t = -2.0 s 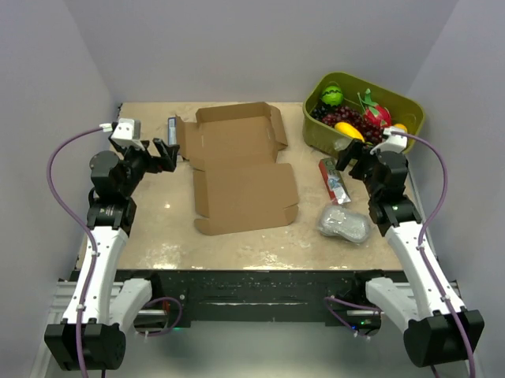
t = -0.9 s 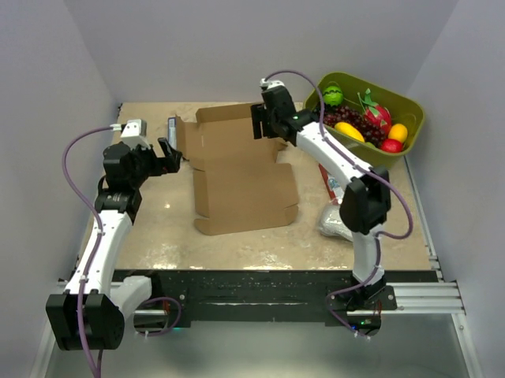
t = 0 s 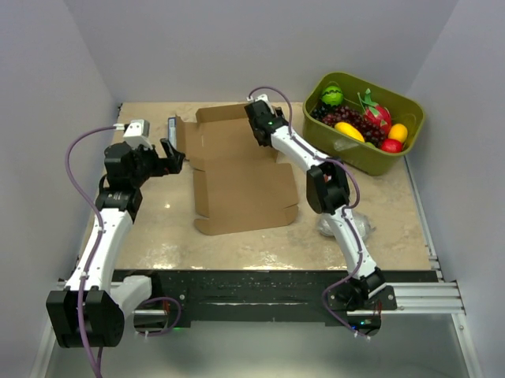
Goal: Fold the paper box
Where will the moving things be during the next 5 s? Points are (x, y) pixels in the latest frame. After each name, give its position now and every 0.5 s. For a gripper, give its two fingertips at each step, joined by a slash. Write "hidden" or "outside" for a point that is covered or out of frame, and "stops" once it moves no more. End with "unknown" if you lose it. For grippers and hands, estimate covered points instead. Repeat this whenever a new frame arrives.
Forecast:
brown cardboard box: (238, 168) (237, 168) (237, 163) (240, 154) (243, 148) (246, 143) (244, 144) (242, 150) (246, 165) (250, 181) (253, 190)
robot's left gripper: (157, 154)/(183, 154) (159, 155)/(184, 154) (150, 154)/(173, 151) (151, 153)/(174, 151) (154, 150)/(177, 150) (153, 148)/(175, 148) (157, 148)/(176, 150) (163, 142)/(175, 146) (167, 145)/(167, 145) (182, 154)/(182, 154) (185, 156)/(185, 156)
robot's right gripper: (270, 137)/(286, 130) (279, 131)/(280, 130) (283, 120)/(283, 120) (294, 101)/(295, 101) (308, 99)/(308, 99) (306, 104)/(306, 104) (315, 104)/(315, 104) (310, 108)/(311, 108) (309, 111)/(310, 110) (297, 132)/(325, 126) (264, 149)/(281, 149)

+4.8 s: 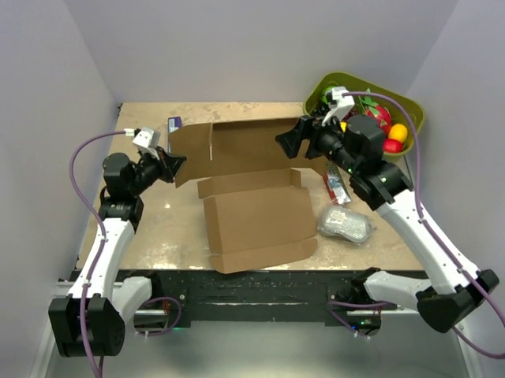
brown cardboard box: (252, 188) (254, 192) (256, 194) (258, 196) (260, 199) (273, 193) (281, 193) (281, 193) (279, 195) (268, 208) (264, 214)
red and silver packet: (335, 180) (335, 180) hidden hidden hidden (346, 182) stops
silver plastic-wrapped pouch: (344, 224) (344, 224) (345, 224) (346, 224) (348, 224) (356, 225) (362, 226) stops
robot's left gripper: (184, 156)/(184, 156) (189, 158)/(189, 158) (192, 158)/(192, 158) (194, 160)/(194, 160) (195, 162)/(195, 162) (192, 160)/(203, 168) (190, 174)/(206, 182) (216, 190)/(229, 195) (218, 192)/(233, 194) (200, 185)/(215, 185) (197, 197)/(210, 196)
robot's right gripper: (278, 137)/(301, 131) (263, 147)/(273, 156) (264, 130)/(265, 146) (273, 127)/(273, 143) (275, 139)/(275, 144) (278, 143)/(278, 143) (282, 150)/(282, 150) (278, 149)/(278, 149) (277, 152)/(277, 152) (260, 163)/(260, 163) (261, 164)/(261, 165)

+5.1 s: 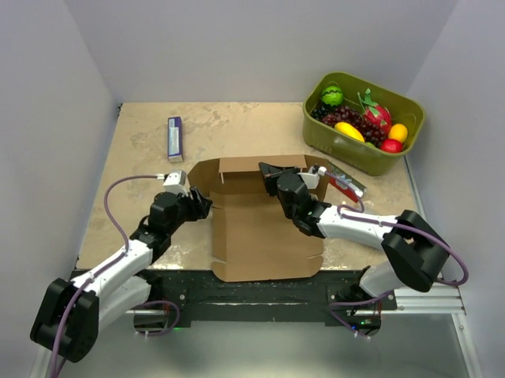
robot's left gripper: (197, 200)/(210, 200) (203, 204)/(215, 204) (211, 200)/(220, 200) (220, 196)/(228, 196) (226, 197)/(233, 198) (215, 190)/(227, 192) (214, 161)/(234, 164) (221, 168)/(236, 168) (221, 168)/(237, 169) (178, 153)/(201, 152) (180, 176)/(199, 171)

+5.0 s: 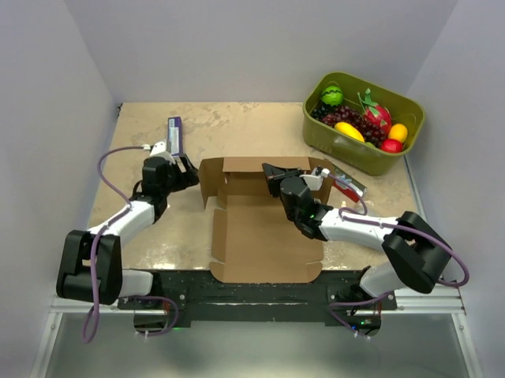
brown cardboard box: (266, 217) (272, 219) (278, 222) (280, 223) (277, 224) stops
robot's left gripper: (180, 176)/(199, 171) (200, 180)/(214, 180) (211, 177)/(222, 179) (209, 178)/(224, 180) (198, 205)/(214, 206) (203, 220)/(217, 222) (210, 225)/(225, 228) (212, 229)/(220, 230) (215, 228)/(222, 229) (209, 227)/(224, 227) (208, 215)/(227, 217)

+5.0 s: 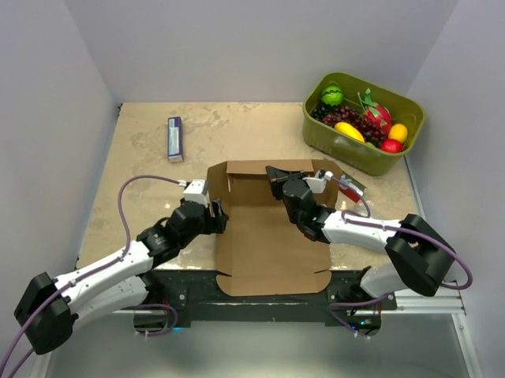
robot's left gripper: (208, 214)/(227, 215) (214, 203)/(220, 204) (218, 201)/(222, 201) (223, 195)/(225, 196) (228, 198)/(229, 199) (231, 208)/(232, 208) (223, 218)/(243, 225) (207, 198)/(229, 206) (206, 185)/(227, 193) (223, 184)/(240, 197) (207, 184)/(227, 196)

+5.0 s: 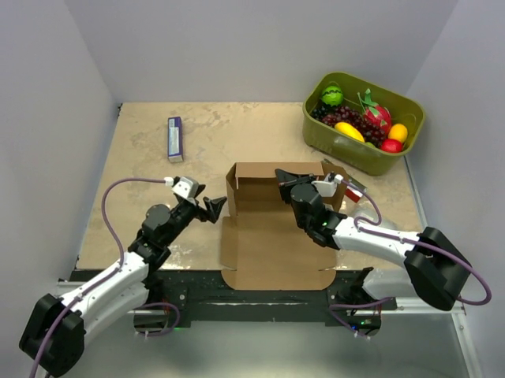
brown cardboard box: (281, 224) (281, 224) (282, 224) (282, 223) (283, 222) (284, 221) (279, 222) (268, 223) (255, 223) (247, 225) (242, 226)
robot's left gripper: (205, 184)/(225, 196) (214, 185)/(231, 195) (225, 182)/(240, 193) (229, 180)/(244, 191) (231, 179)/(246, 192) (234, 182)/(245, 191) (235, 181)/(238, 183) (223, 178)/(223, 179) (215, 181)/(215, 181) stops
robot's right gripper: (278, 171)/(278, 171) (278, 171)/(278, 171) (278, 171)/(278, 171) (277, 171)/(277, 171) (277, 169)/(277, 170) (276, 170)/(277, 170) (277, 170)/(277, 170) (287, 164)/(299, 178) (301, 169)/(330, 175) (299, 199)/(327, 200) (302, 207)/(313, 206)

